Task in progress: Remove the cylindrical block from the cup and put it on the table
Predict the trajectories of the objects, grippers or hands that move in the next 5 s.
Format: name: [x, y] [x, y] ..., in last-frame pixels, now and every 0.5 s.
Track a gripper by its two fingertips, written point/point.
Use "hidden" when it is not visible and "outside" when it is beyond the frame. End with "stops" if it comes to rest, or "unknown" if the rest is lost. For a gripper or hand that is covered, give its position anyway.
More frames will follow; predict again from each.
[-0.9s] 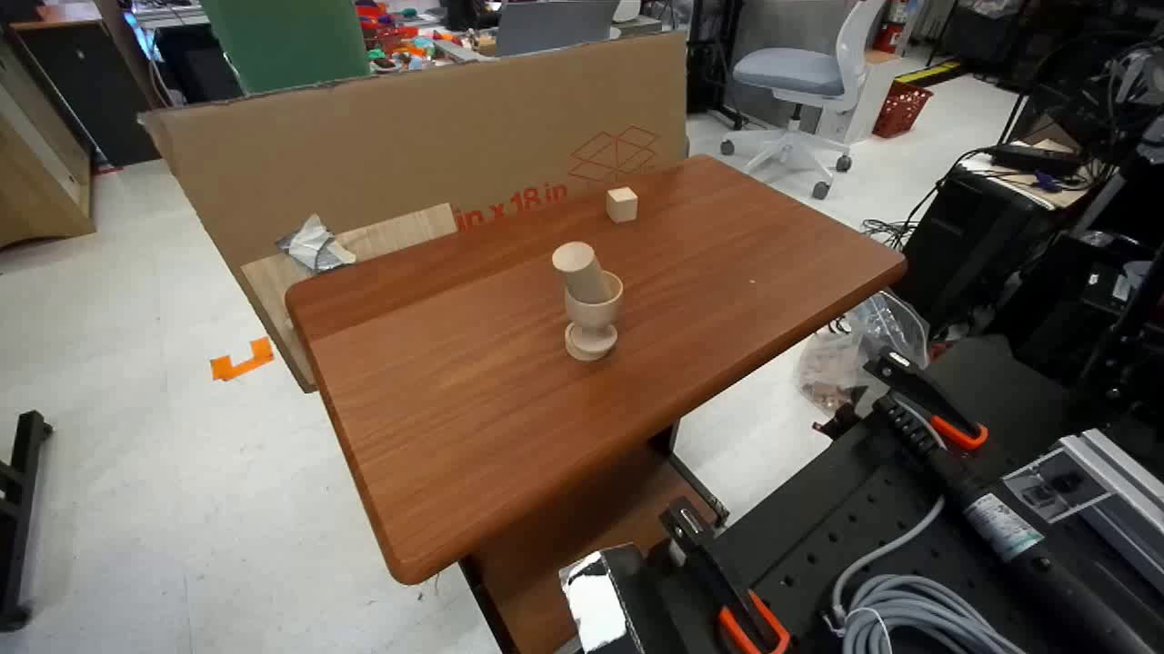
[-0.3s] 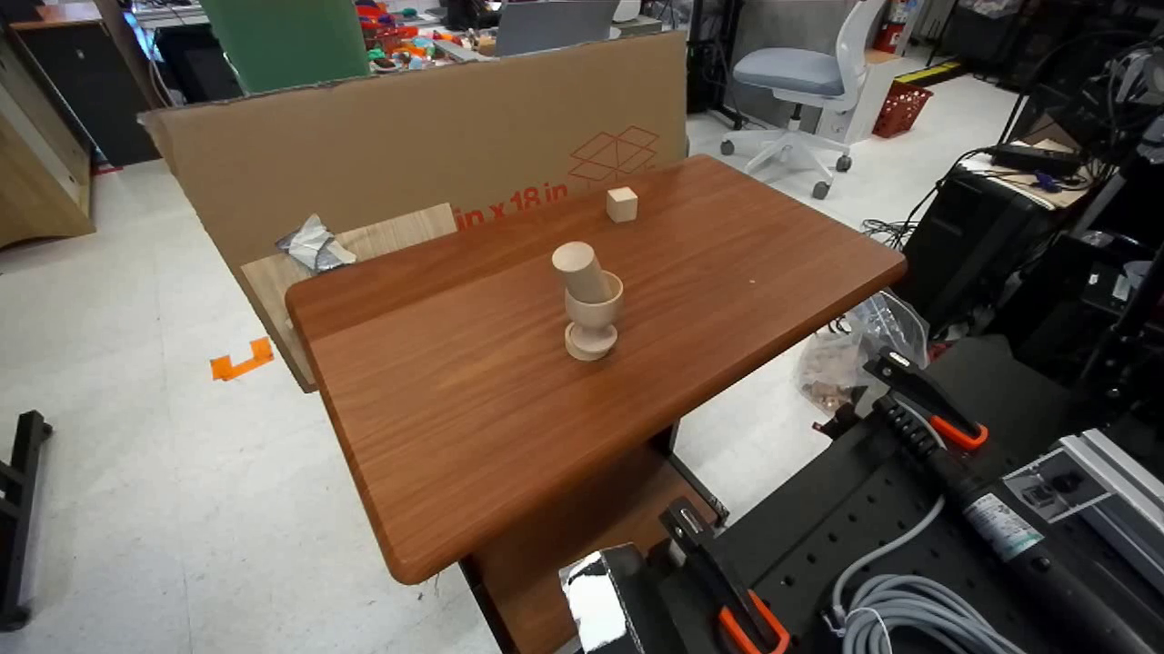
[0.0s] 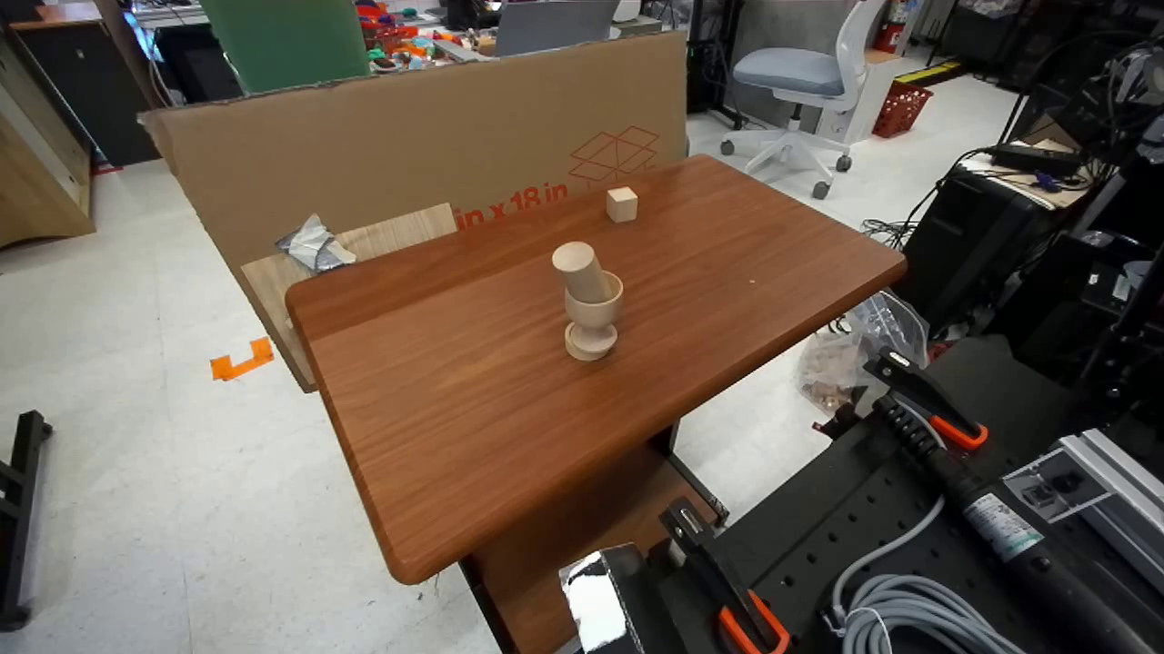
wooden cylindrical block: [582, 276] [582, 276] [582, 276] [582, 276] [582, 276] [582, 276] [582, 276] [582, 276] [581, 282] [579, 274] [585, 181]
black robot gripper: outside outside outside [864, 118]/[873, 40] [818, 203]/[834, 118] [712, 270]/[741, 180] [619, 276]/[660, 189] [577, 300]/[616, 224] [565, 318]/[591, 266] [566, 299]/[585, 259] [567, 200]/[593, 164]

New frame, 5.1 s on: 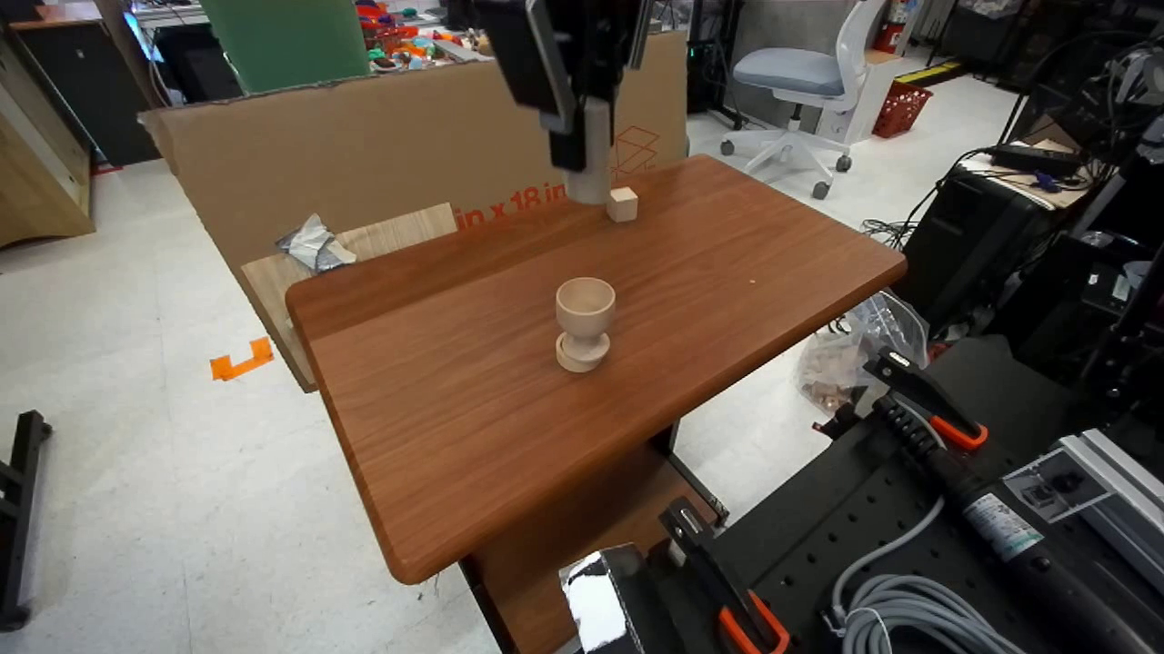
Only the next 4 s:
wooden cylindrical block: [587, 151] [731, 50] [777, 50] [774, 98] [769, 142] [765, 187] [763, 198] stops
black robot gripper: [567, 169]/[597, 134] [716, 55]/[744, 36] [763, 56]/[792, 43] [759, 107]/[788, 94] [755, 153]/[782, 139] [750, 198]/[776, 184] [743, 208]/[773, 189] [705, 187]/[767, 154] [673, 133]/[742, 94]

